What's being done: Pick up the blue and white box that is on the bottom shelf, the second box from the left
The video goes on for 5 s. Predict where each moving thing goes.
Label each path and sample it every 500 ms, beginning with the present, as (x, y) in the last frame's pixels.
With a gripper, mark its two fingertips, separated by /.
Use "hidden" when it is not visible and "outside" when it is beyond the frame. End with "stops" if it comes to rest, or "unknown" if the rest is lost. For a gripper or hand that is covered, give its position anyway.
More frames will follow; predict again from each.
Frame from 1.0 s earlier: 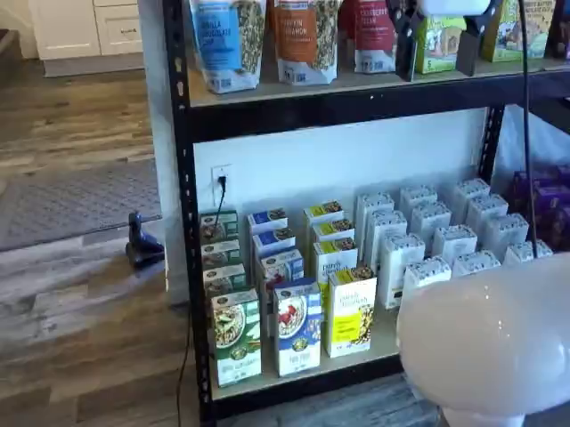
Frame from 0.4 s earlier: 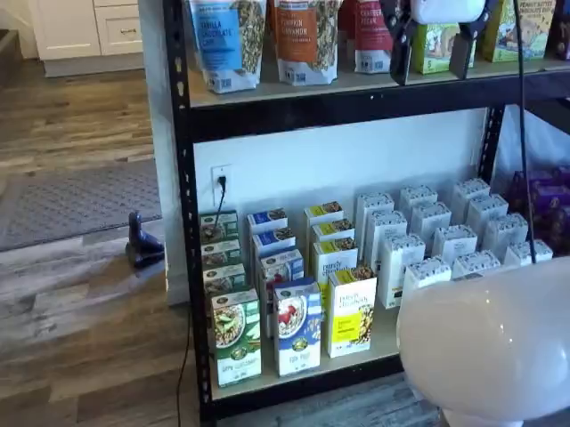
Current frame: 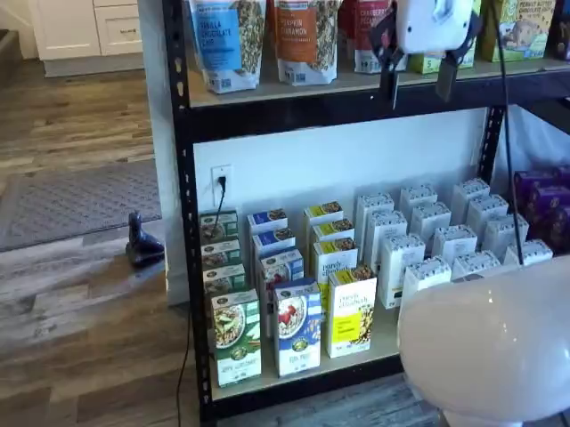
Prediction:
robot gripper: (391, 108)/(445, 101) (367, 147)/(420, 141) (350, 186)/(402, 178) (335, 221)/(384, 211) (323, 246)/(371, 235) (319, 263)/(365, 254) (316, 276)/(361, 266) (312, 284)/(354, 274) (304, 288)/(345, 278) (302, 290)/(342, 281) (299, 293)/(337, 284)

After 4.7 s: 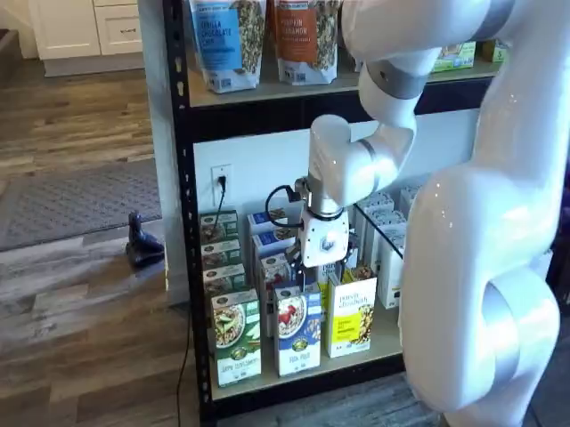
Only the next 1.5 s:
robot gripper: (302, 291)/(341, 282) (297, 294)/(335, 285) (292, 297)/(329, 288) (288, 299)/(324, 290)

